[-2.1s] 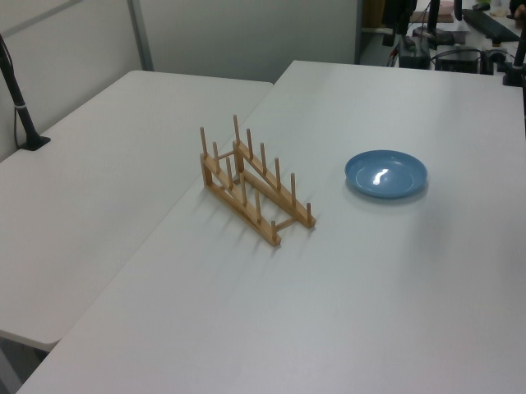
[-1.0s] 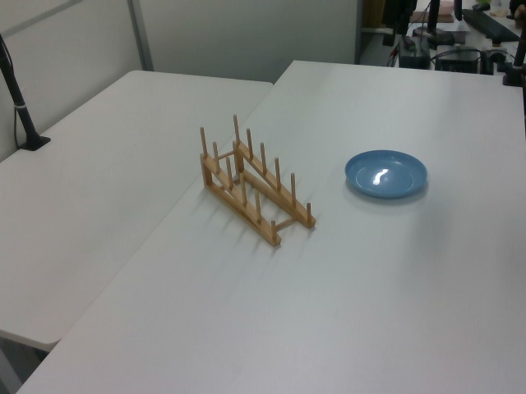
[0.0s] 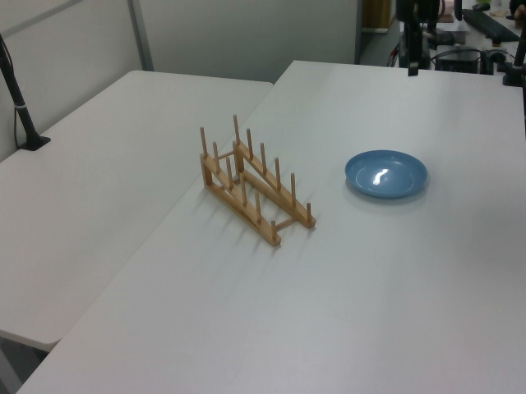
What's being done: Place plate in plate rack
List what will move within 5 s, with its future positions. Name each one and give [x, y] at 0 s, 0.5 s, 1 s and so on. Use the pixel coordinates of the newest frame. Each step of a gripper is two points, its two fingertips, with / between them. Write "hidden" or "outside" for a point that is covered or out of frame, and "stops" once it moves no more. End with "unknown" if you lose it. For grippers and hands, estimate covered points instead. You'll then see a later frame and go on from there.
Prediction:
blue plate: [386, 174] [386, 174] [386, 174] [376, 174] [357, 158] [339, 122] [310, 68] [300, 66] [303, 88] [290, 110] [269, 122]
gripper: [410, 60]/[412, 75] [393, 99]/[393, 115] [382, 133]/[378, 148] [378, 149]/[373, 160] [367, 153]/[367, 154] [353, 107]/[353, 108] [323, 31]/[323, 32] [296, 22]/[296, 24] [292, 42]/[293, 44] [276, 68]/[277, 70] [261, 74]/[262, 77]

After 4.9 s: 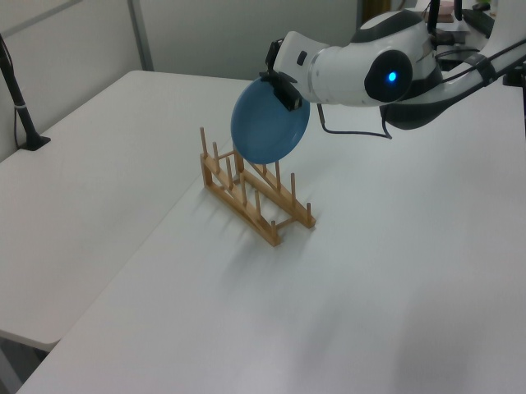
blue plate: [270, 119] [263, 138] [264, 151] [262, 162] [261, 169] [261, 164] [264, 161] [266, 171] stops
gripper: [263, 74]/[264, 76] [256, 95]/[257, 98] [257, 109]/[258, 111] [257, 103]/[260, 120] [259, 89]/[264, 131] [257, 77]/[261, 121] [258, 78]/[262, 120] [261, 95]/[265, 136] [269, 93]/[259, 137] [317, 108]/[296, 137] [348, 92]/[314, 95]

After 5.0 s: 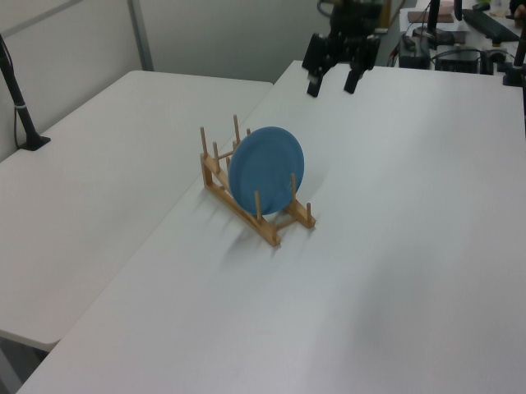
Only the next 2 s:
gripper: [346, 93]/[313, 96] [380, 64]/[349, 68] [395, 32]/[381, 36] [395, 31]/[385, 40] [395, 32]/[386, 40]

